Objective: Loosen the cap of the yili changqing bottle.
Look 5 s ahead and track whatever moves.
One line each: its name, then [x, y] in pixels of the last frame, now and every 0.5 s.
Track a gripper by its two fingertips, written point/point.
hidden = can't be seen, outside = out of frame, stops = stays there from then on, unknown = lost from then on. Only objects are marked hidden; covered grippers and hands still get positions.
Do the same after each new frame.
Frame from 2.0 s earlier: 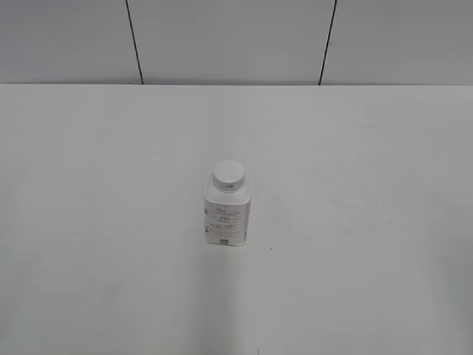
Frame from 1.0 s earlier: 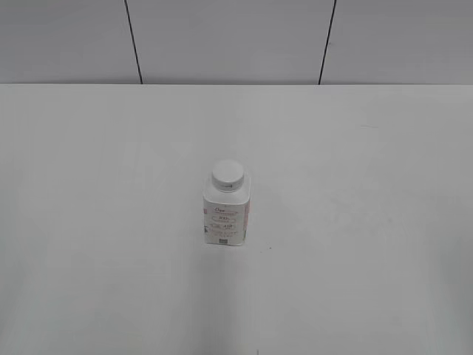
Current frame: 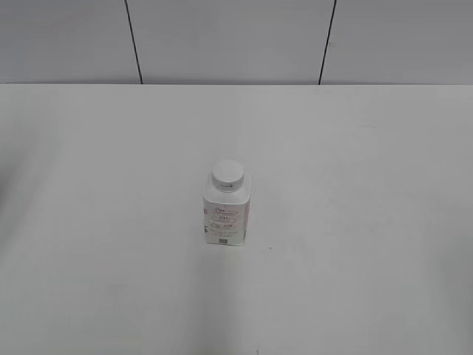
white yogurt bottle: [227, 205] [227, 205] [227, 205] [227, 205] [227, 205] [227, 205] [227, 205] [228, 204] [228, 204] [231, 201] [234, 190]
white bottle cap: [228, 175] [228, 175] [228, 175] [228, 175] [228, 175] [228, 175] [228, 174] [229, 174] [230, 174] [232, 171] [235, 160]
robot's left gripper: outside outside [73, 78]/[87, 83] [138, 149]/[144, 160] [152, 168]/[160, 189] [187, 181]/[193, 210] [221, 192]/[224, 222] [249, 198]/[252, 229] [249, 201]/[251, 224] [252, 196]/[254, 220] [252, 182]/[256, 205]

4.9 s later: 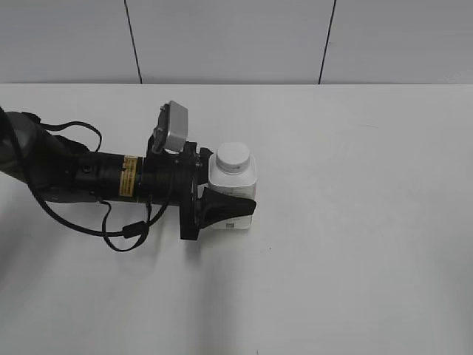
white yogurt bottle: [232, 187] [243, 206] [243, 205] [244, 206] stops
white bottle cap: [233, 157] [245, 176] [245, 175] [245, 176] stops
robot's left gripper: [253, 183]/[256, 207] [263, 200]/[267, 224] [262, 200]/[267, 223] [263, 201]/[267, 224] [264, 204]/[267, 227] stops
robot's right gripper: outside outside outside outside outside outside outside outside outside [445, 113]/outside [324, 112]/[368, 121]

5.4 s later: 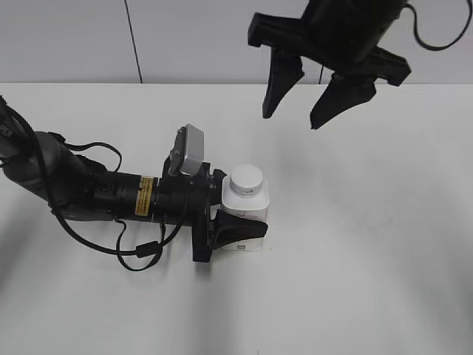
robot's right gripper: [263, 114]/[305, 124] [231, 163]/[272, 170] [214, 154]/[253, 162] [218, 159]/[256, 166] [221, 163]/[259, 169] [223, 166]/[261, 172] [225, 170]/[263, 175] [228, 182]/[264, 187] [229, 182]/[261, 186] [231, 182]/[263, 185] [233, 183]/[263, 182]

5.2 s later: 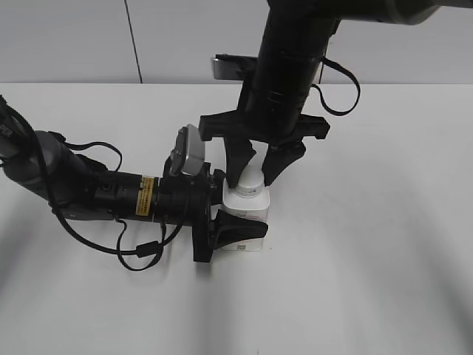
robot's right gripper: [234, 184]/[263, 181] [236, 186]/[261, 179] [240, 189]/[259, 176] [244, 192]/[254, 173] [249, 193]/[250, 172] [253, 193]/[247, 171] [253, 193]/[247, 171] [252, 196]/[246, 170] [246, 171]/[251, 146] [229, 151]/[261, 144] [229, 154]/[266, 156]

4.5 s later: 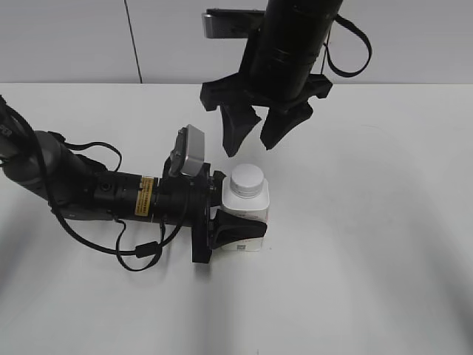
robot's right gripper: [228, 151]/[261, 145] [229, 154]/[266, 156] [221, 163]/[259, 167] [221, 170]/[258, 173] [221, 169]/[258, 172] [226, 167]/[262, 170] [224, 172]/[261, 175] [226, 172]/[262, 175] [226, 173]/[262, 176] [229, 178]/[260, 180] [231, 178]/[261, 178]

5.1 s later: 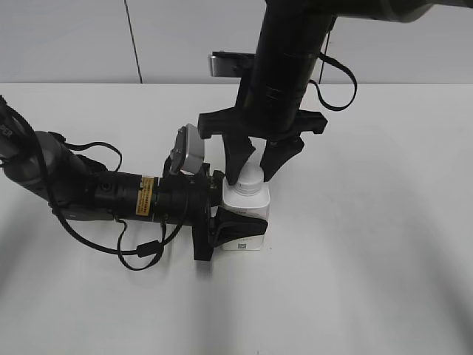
robot's right gripper: [233, 180]/[261, 176] [242, 187]/[253, 169] [246, 189]/[249, 168] [249, 189]/[246, 168] [249, 189]/[246, 168] [254, 191]/[251, 165] [255, 187]/[252, 160] [256, 176]/[256, 149] [245, 158]/[269, 140] [230, 151]/[268, 151] [229, 158]/[268, 160]

